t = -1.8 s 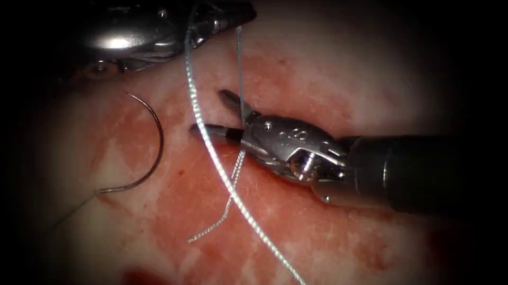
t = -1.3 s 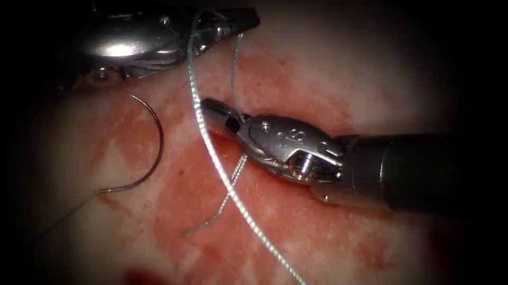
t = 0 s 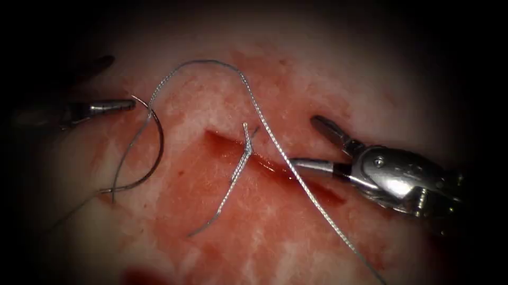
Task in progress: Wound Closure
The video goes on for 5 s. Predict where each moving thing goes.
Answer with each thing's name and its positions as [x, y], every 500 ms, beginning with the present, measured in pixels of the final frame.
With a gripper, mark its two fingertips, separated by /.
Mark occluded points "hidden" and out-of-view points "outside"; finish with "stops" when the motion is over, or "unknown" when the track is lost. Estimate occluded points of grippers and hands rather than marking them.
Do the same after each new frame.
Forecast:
long braided suture thread: [238, 131] [238, 131] [238, 131] [238, 131] [238, 131] [238, 131] [248, 135] [250, 135] [248, 135] [252, 136] [255, 137]
short suture tail: [215, 216] [215, 216] [215, 216] [215, 216] [215, 216] [217, 220] [217, 188] [223, 170] [232, 170] [207, 152] [183, 134]
left gripper: [113, 59]/[135, 104] [143, 108]/[158, 154] [173, 157]/[180, 203] [202, 207]/[203, 253] [210, 196]/[212, 247] [219, 231]/[219, 241] [216, 180]/[217, 189] [223, 162]/[225, 172] [233, 168]/[234, 177] [206, 150]/[208, 159] [180, 131]/[181, 141]
right gripper: [312, 119]/[290, 162] [291, 141]/[268, 192] [270, 164]/[246, 222] [249, 186]/[225, 252] [260, 183]/[236, 246] [275, 173]/[253, 230] [255, 171]/[238, 222] [227, 146]/[210, 194] [212, 132]/[198, 180] [224, 135]/[208, 184] [235, 139]/[219, 188]

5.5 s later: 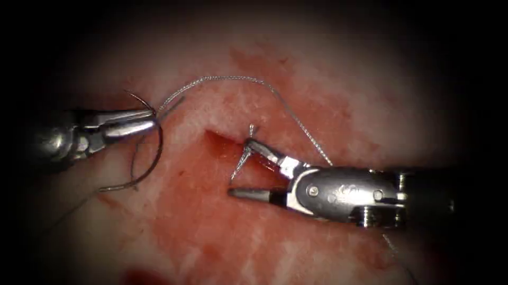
long braided suture thread: [258, 139] [266, 138] [274, 137] [282, 136] [304, 128] [327, 119] [349, 111] stops
short suture tail: [159, 116] [144, 98] [130, 80] [116, 62] stops
left gripper: [153, 113]/[155, 123] outside outside outside outside outside [126, 133]/[139, 180] [132, 113]/[139, 160] [138, 93]/[140, 141] [144, 73]/[141, 122] [161, 94]/[147, 139]
right gripper: [247, 142]/[229, 192] [253, 144]/[235, 197] [260, 146]/[242, 201] [267, 148]/[248, 205] outside outside outside outside outside [406, 121]/[381, 190] [404, 124]/[379, 193]

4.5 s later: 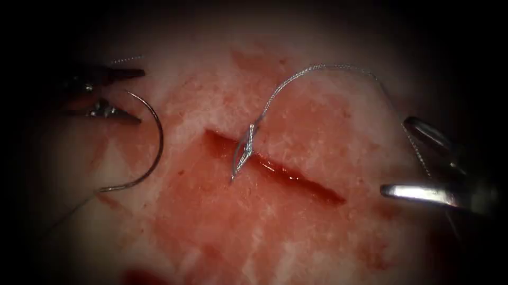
curved suture needle: [144, 149] [147, 150] [156, 149] [177, 132] [237, 92] [251, 70] [234, 87] [250, 148] [268, 171] [291, 173] [311, 164]
long braided suture thread: [349, 111] [349, 111] [349, 111] [349, 111] [349, 111] [349, 111] [347, 113] [341, 119] stops
needle's suture thread: [68, 215] [71, 215] [97, 229] [155, 240] [298, 216] [357, 185] [360, 178] [371, 191] [395, 209] [410, 206] [414, 207]
left gripper: [144, 73]/[141, 122] [161, 94]/[147, 139] [160, 102]/[149, 131] [157, 98]/[156, 107] [211, 92]/[212, 99] [223, 83]/[225, 88] [205, 107]/[206, 112] [228, 177]/[227, 182] [249, 202]/[248, 207] [271, 186]/[283, 207] [284, 175]/[305, 209]
right gripper: [406, 121]/[381, 190] [404, 124]/[379, 193] [398, 127]/[374, 197] [392, 131]/[368, 201] [419, 128]/[388, 210] [283, 139]/[250, 237] [250, 163]/[221, 240] [319, 127]/[284, 194] [323, 110]/[278, 172] [331, 115]/[303, 151] [338, 116]/[326, 132]

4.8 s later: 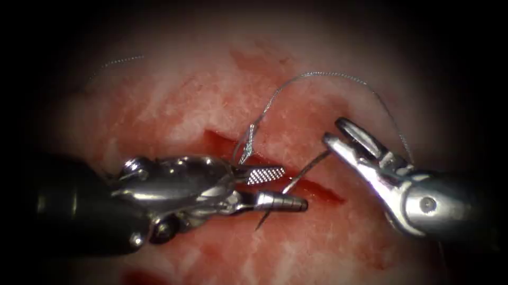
curved suture needle: [306, 173] [318, 152] [330, 131] [327, 127] [323, 126] [316, 137] [308, 145] [306, 149] [300, 158] [293, 167] [284, 187]
long braided suture thread: [340, 120] [337, 118] [335, 116] [334, 117] [333, 117] [333, 117] [331, 118] [328, 118] [326, 118] [324, 118] [321, 120]
needle's suture thread: [417, 202] [411, 216] [405, 230] [396, 229] [389, 228] [386, 229] [390, 221] [402, 197] [400, 148] [378, 111] [368, 96]
left gripper: [284, 171]/[307, 205] [283, 181]/[301, 216] [282, 191]/[295, 226] [283, 192]/[297, 228] [283, 193]/[298, 230] [283, 195]/[297, 231] [279, 197]/[292, 232] [275, 198]/[288, 231] [274, 200]/[286, 233] [271, 201]/[283, 233] [267, 201]/[279, 231]
right gripper: [338, 121]/[325, 138] [339, 108]/[328, 123] [340, 96]/[332, 108] [334, 96]/[326, 108] [328, 99]/[321, 110] [322, 111]/[315, 123] [315, 113]/[307, 126] [319, 109]/[311, 122] [311, 111]/[303, 124] [302, 112]/[295, 125] [287, 137]/[281, 148]

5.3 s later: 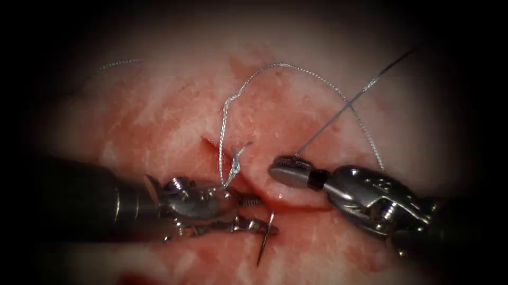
curved suture needle: [278, 204] [288, 187] [294, 175] [297, 172] [295, 179] [292, 188] [296, 138] [299, 89] [302, 40] [289, 120] [287, 140]
long braided suture thread: [319, 122] [319, 123] [322, 125] [324, 126] [325, 130] [325, 138] [322, 132] [319, 127] [316, 122] [297, 138] [294, 143]
needle's suture thread: [361, 92] [384, 112] [376, 93] [374, 85] [367, 85] [356, 85] [350, 89] [343, 94] [337, 99] [344, 108] [346, 109]
left gripper: [264, 202]/[278, 231] [268, 201]/[258, 246] [282, 194]/[266, 237] [294, 196]/[282, 225] [298, 205]/[293, 222] [298, 213]/[298, 227] [302, 162]/[301, 178] [305, 112]/[304, 128] [308, 61]/[307, 78] [289, 164]/[287, 179] [287, 190]/[285, 204]
right gripper: [275, 160]/[269, 170] [304, 141]/[293, 180] [327, 134]/[321, 173] [334, 133]/[329, 172] [332, 137]/[327, 175] [331, 140]/[326, 179] [330, 151]/[326, 191] [330, 162]/[326, 202] [329, 173]/[325, 214] [339, 149]/[339, 175] [320, 139]/[319, 159]

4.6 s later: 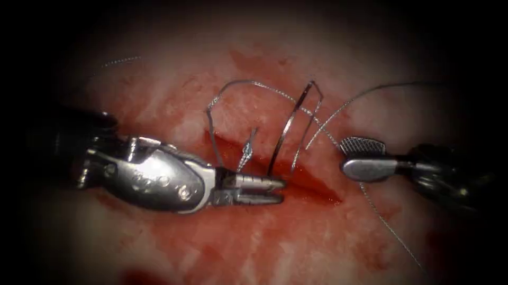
curved suture needle: [286, 136] [287, 141] [288, 146] [291, 158] [318, 170] [353, 177] [347, 181] stops
long braided suture thread: [294, 142] [294, 143] [295, 144] [293, 149] [291, 152] [293, 151] [300, 151] [300, 153] [300, 153] [299, 155] [297, 158]
left gripper: [286, 184]/[283, 199] [288, 191]/[285, 206] [289, 198]/[286, 212] [297, 189]/[292, 233] [295, 182]/[288, 246] [285, 181]/[279, 230] [285, 176]/[285, 203] [273, 174]/[275, 216] [261, 176]/[259, 223] [276, 185]/[275, 199] [287, 179]/[285, 185]
right gripper: [341, 144]/[342, 168] [315, 137]/[313, 157] [289, 130]/[284, 147] [284, 137]/[280, 147] [311, 140]/[308, 147] [349, 137]/[346, 146] [343, 137]/[340, 147] stops

